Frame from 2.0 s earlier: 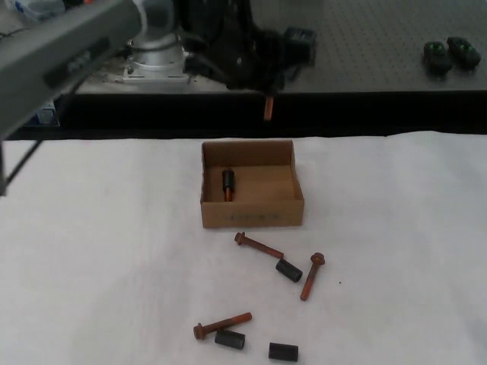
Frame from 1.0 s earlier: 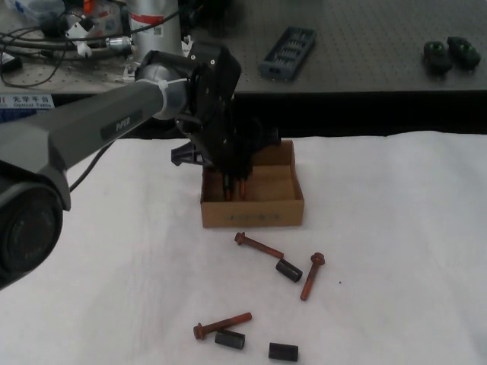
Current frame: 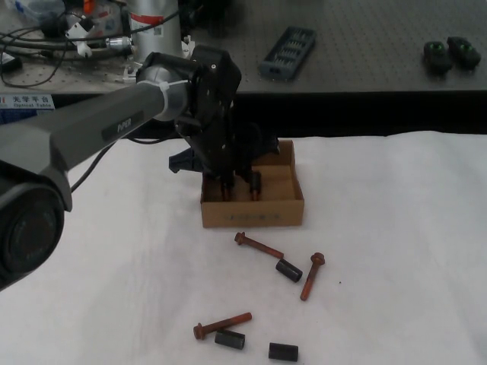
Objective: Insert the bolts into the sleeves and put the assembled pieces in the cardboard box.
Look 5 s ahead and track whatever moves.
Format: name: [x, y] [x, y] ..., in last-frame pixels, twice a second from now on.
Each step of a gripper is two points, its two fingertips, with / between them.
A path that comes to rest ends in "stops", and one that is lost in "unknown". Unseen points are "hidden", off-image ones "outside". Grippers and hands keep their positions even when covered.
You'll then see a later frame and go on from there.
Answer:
rusty bolt: [255, 188] [263, 188] [259, 188] [251, 187] [242, 187] [242, 187] hidden hidden hidden hidden hidden
black sleeve: [255, 182] [263, 182] [259, 182] [250, 182] [241, 182] hidden hidden hidden hidden hidden hidden
rusty bolt: [222, 325] [222, 325] [222, 325] [222, 325] [222, 325] [222, 325] [222, 325] [223, 328] [224, 330] [225, 306] [269, 257]
black sleeve: [230, 339] [230, 339] [230, 339] [230, 339] [230, 339] [230, 339] [230, 339] [234, 343] [238, 346] stops
robot's left gripper: [246, 153]/[247, 166] [248, 110]/[246, 125] outside/[220, 19] outside [138, 61]/[134, 83] [62, 209]/[60, 231] [26, 246]/[26, 269] [25, 249]/[25, 271] [25, 249]/[25, 271] [38, 254]/[37, 276] [105, 302]/[94, 318]
robot's right gripper: outside outside [365, 256]/[377, 237] [303, 227]/[312, 211] [285, 241]/[290, 226] [230, 276]/[236, 256] [202, 331]/[205, 308] [205, 343]/[207, 321] [210, 350]/[212, 334] [208, 339]/[211, 330] [233, 233]/[239, 224]

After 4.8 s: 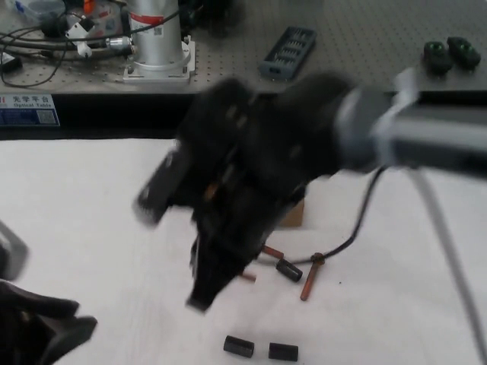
rusty bolt: [224, 268] [336, 239] [437, 222] [482, 249] hidden hidden hidden hidden hidden [364, 123] [332, 119]
black sleeve: [239, 346] [239, 346] [239, 346] [239, 346] [239, 346] [239, 346] [240, 346] [243, 348] hidden [304, 220] [304, 221]
robot's left gripper: [80, 280]/[72, 299] [140, 283]/[128, 295] [225, 272]/[213, 276] [247, 279]/[226, 283] [257, 319]/[227, 319] [273, 320]/[241, 320] [276, 340]/[252, 339] [274, 324]/[260, 328] [346, 206]/[337, 220] [320, 172]/[315, 193] [314, 164]/[310, 188]
robot's right gripper: [205, 264]/[211, 255] [303, 203]/[311, 195] [428, 209]/[438, 200] [472, 244]/[482, 235] outside outside outside outside outside [445, 106]/[449, 100] [305, 92]/[309, 88]

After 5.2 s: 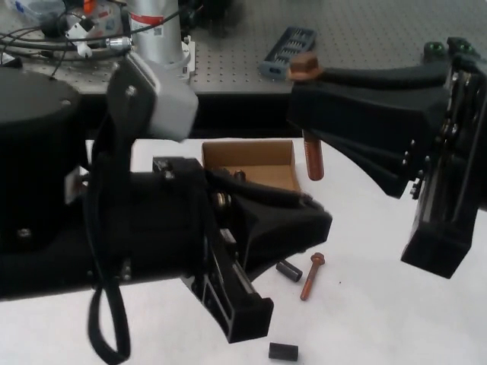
rusty bolt: [310, 116] [320, 76] [320, 82] [320, 88] [330, 93] [336, 105] [313, 146] [285, 116] [281, 35] [279, 38] [277, 86]
black sleeve: [304, 222] [306, 189] [309, 182] [312, 176] [313, 174] [312, 171] [306, 165] [287, 109] [284, 28] [282, 28] [280, 77]
robot's left gripper: [321, 165]/[317, 190] [316, 109]/[315, 140] [317, 109]/[316, 140] [318, 98]/[317, 130] [316, 91]/[316, 122] [315, 77]/[316, 110] [315, 74]/[316, 107] [263, 3]/[268, 36] outside outside [288, 38]/[285, 53]
robot's right gripper: [306, 87]/[310, 82] [320, 40]/[323, 36] [324, 22]/[327, 18] [315, 65]/[318, 61] [311, 77]/[313, 74] [301, 120]/[306, 107] [301, 113]/[317, 90] [352, 90]/[371, 71] [460, 186]/[462, 183] [468, 210]/[470, 207] outside

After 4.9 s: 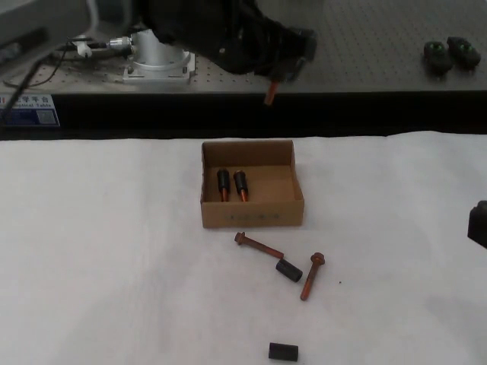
rusty bolt: [278, 77] [274, 124] [268, 163] [258, 186] [265, 192] [275, 194] [274, 194] [266, 192] [253, 189] [251, 189] [249, 189]
black sleeve: [281, 68] [276, 116] [269, 156] [259, 181] [266, 188] [279, 190] [277, 190] [267, 188] [255, 184] [252, 184] [249, 184]
robot's left gripper: [289, 29]/[286, 44] [285, 69]/[283, 82] [278, 134]/[277, 145] [267, 154]/[267, 164] [268, 152]/[269, 172] [270, 77]/[269, 93] outside [191, 43]/[189, 56] [120, 160]/[118, 183] [88, 202]/[87, 227] [80, 229]/[78, 254]
robot's right gripper: outside outside outside outside outside outside [398, 245]/[400, 243] [351, 188]/[366, 179] [288, 196]/[299, 188] [254, 231]/[268, 218] [252, 250]/[264, 237]

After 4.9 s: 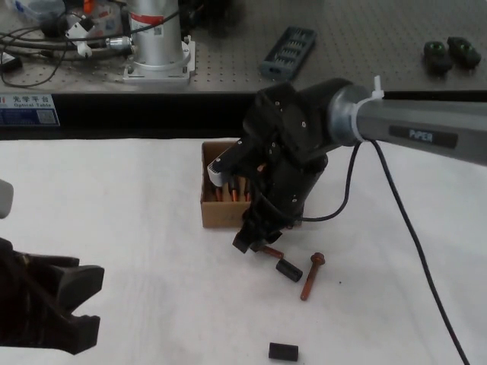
rusty bolt: [259, 246] [260, 245] [274, 206] [346, 150] hidden hidden hidden hidden hidden hidden hidden
black sleeve: [283, 352] [283, 352] [283, 352] [283, 352] [283, 352] [283, 352] [283, 352] [285, 351] [331, 305] [344, 255] [312, 226]
black sleeve: [289, 270] [289, 270] [287, 288] [287, 288] [287, 288] [287, 288] hidden hidden [287, 288] hidden hidden
robot's left gripper: [80, 223]/[79, 249] [80, 231]/[78, 256] [109, 246]/[102, 269] [205, 295]/[190, 311] [274, 287]/[256, 297] [297, 300]/[278, 305] [312, 334]/[293, 335] [309, 335]/[291, 336] [340, 314]/[327, 321] [390, 206]/[381, 221] [320, 161]/[318, 184]
robot's right gripper: [252, 247]/[265, 233] [258, 249]/[262, 246] [267, 214]/[270, 211] [315, 129]/[319, 126] [478, 166]/[482, 161] outside outside outside outside outside [391, 107]/[394, 104]

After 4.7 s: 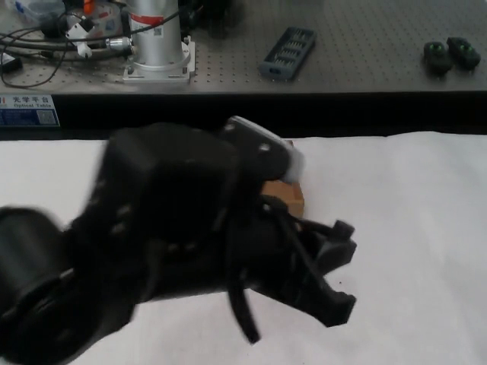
rusty bolt: hidden [344, 111] [286, 135] [286, 137] [290, 140] [294, 143] [291, 160] [289, 177] [286, 195] [282, 151] [299, 109]
black sleeve: [333, 242] [297, 216] [290, 217] [290, 219] [290, 220] [291, 221] [290, 209] [289, 197] [288, 185] [284, 141] [302, 97]
robot's left gripper: [362, 193]/[356, 212] [292, 150]/[293, 175] [292, 166]/[293, 192] [292, 166]/[293, 192] [292, 166]/[293, 192] [292, 166]/[292, 191] [289, 155]/[291, 181] [290, 133]/[293, 160] [285, 124]/[289, 151] [265, 86]/[268, 113] [314, 56]/[312, 78]
robot's right gripper: outside [344, 99]/[346, 95] [269, 135]/[271, 130] [308, 105]/[311, 100] [300, 127]/[302, 122] [289, 133]/[292, 128] [279, 135]/[282, 130] [289, 155]/[295, 143] [296, 149]/[312, 127] [457, 95]/[463, 89] outside

